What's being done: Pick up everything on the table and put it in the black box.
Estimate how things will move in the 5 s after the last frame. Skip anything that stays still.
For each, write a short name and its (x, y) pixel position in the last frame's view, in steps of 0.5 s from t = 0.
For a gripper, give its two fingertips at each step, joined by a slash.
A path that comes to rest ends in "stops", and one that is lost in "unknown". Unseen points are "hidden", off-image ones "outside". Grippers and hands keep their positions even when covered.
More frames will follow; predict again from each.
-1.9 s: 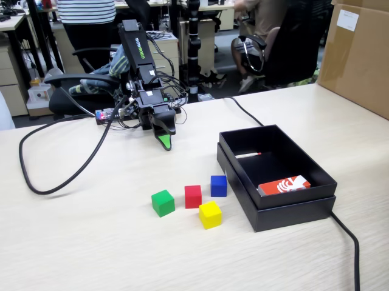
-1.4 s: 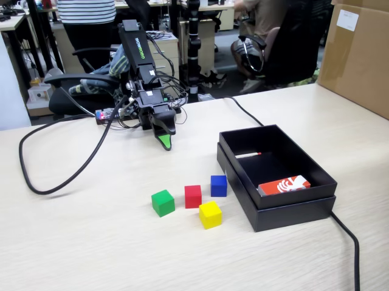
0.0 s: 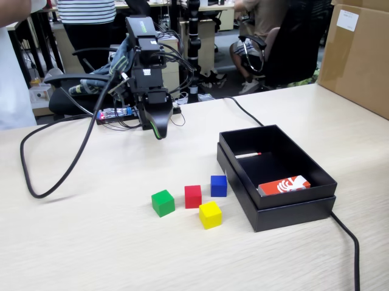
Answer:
green cube: (163, 203) (163, 203) (161, 200) (202, 141) (255, 142) (271, 162) (273, 165) stops
red cube: (193, 196) (193, 196) (193, 196) (193, 196) (193, 196) (193, 196) (193, 196) (193, 196) (193, 196) (192, 182) (253, 119)
black robot gripper: (159, 139)/(163, 137) (158, 176)/(168, 183) (159, 195)/(164, 206) (199, 143)/(210, 151) (252, 145)/(264, 149) (257, 143)/(277, 146) (204, 142)/(216, 146) (191, 171)/(201, 184) (191, 193)/(194, 204) (189, 185)/(191, 194) (248, 123)/(260, 127)

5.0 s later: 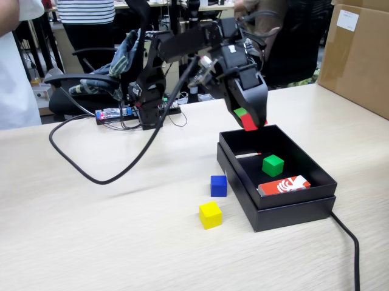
red cube: (253, 119) (256, 144) (260, 168) (260, 173) stops
blue cube: (219, 186) (219, 186) (219, 186) (219, 186) (219, 186) (229, 132) (267, 152) (277, 154) stops
yellow cube: (210, 215) (210, 215) (210, 215) (210, 215) (210, 215) (210, 215) (210, 215) (210, 215) (210, 215) (212, 207) (223, 170)
black robot gripper: (248, 123)/(260, 127) (234, 126)/(248, 128) (220, 129)/(236, 129) (216, 155)/(230, 160) (215, 186)/(226, 198) (224, 133)/(236, 139) (263, 153)/(277, 158) (269, 139)/(294, 139) (207, 155)/(224, 155) (197, 194)/(212, 206) (211, 166)/(225, 174)

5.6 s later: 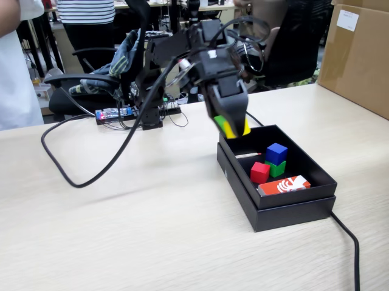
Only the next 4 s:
yellow cube: (236, 126) (257, 145) (263, 157) stops
black robot gripper: (229, 133)/(240, 136) (251, 149)/(263, 156) (253, 158)/(270, 166) (242, 116)/(261, 106) (183, 103)/(190, 86) (160, 134)/(163, 123) (161, 151)/(163, 136) stops

